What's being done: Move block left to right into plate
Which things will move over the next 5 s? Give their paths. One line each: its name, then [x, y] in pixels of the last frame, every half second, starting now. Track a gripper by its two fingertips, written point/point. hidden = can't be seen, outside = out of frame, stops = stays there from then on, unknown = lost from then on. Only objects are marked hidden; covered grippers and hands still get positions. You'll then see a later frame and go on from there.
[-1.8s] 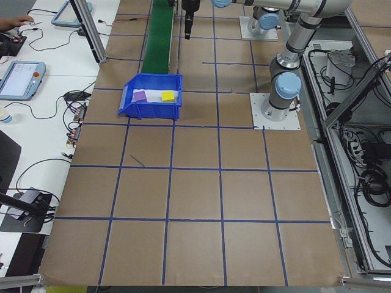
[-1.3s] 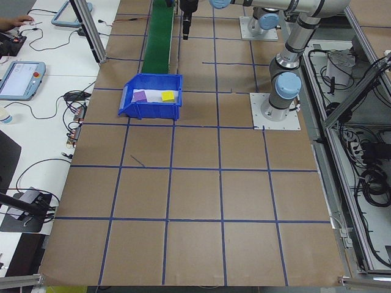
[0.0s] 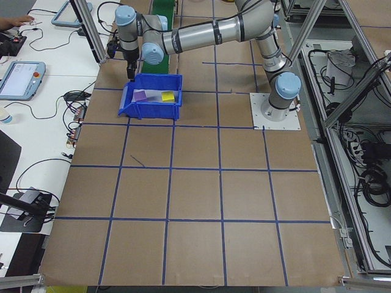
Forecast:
purple block: [140, 97] [140, 97] [140, 97] [140, 97] [143, 85] [146, 71] [149, 58] [153, 58] [154, 55] [154, 51] [155, 47]
robot's left gripper: [133, 80]/[135, 68] [131, 95]/[133, 83] [136, 103]/[136, 92] [139, 104]/[138, 98] [136, 98]/[136, 91] [134, 79]/[135, 72] [145, 62]/[147, 56] [152, 62]/[156, 52] [149, 54]/[153, 44] [144, 68]/[145, 56] [154, 92]/[152, 80]

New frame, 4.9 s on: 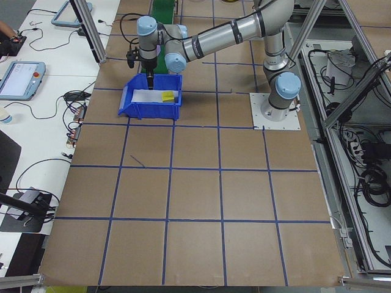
purple block: [155, 48] [155, 44] [155, 40] hidden hidden hidden hidden hidden [158, 20] [158, 18] [158, 15]
yellow block: [168, 97] [168, 97] [168, 97] [160, 92] [150, 85] [151, 72] [152, 59] [153, 54] [154, 53] [154, 51] [155, 47]
robot's left gripper: [150, 88]/[150, 76] [162, 99]/[159, 87] [168, 104]/[166, 95] [165, 103]/[164, 96] [147, 87]/[147, 80] [144, 60]/[146, 54] [148, 57]/[151, 51] [151, 59]/[156, 49] [153, 48]/[158, 38] [173, 31]/[178, 21] [184, 39]/[186, 27]

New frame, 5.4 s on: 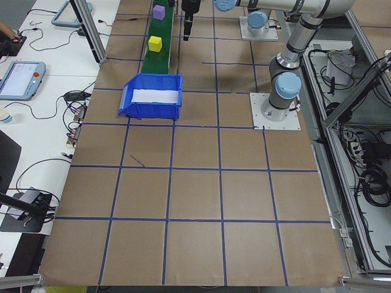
yellow block: [155, 43] [156, 40] [156, 37] [156, 34] [157, 30] [157, 27] [158, 24] [158, 21] [159, 18] [159, 15] [160, 12]
robot's right gripper: [156, 1]/outside [155, 5]/[161, 3] [158, 9]/[162, 7] [160, 7]/[161, 6] outside outside outside outside outside outside outside

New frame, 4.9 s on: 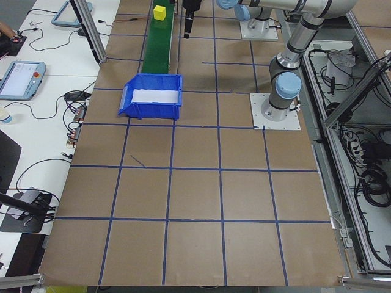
yellow block: [159, 13] [160, 10] [161, 7] [161, 4] hidden hidden hidden hidden hidden hidden hidden
robot's right gripper: outside outside outside outside [157, 3]/[160, 1] [165, 6]/[166, 4] outside outside outside outside outside

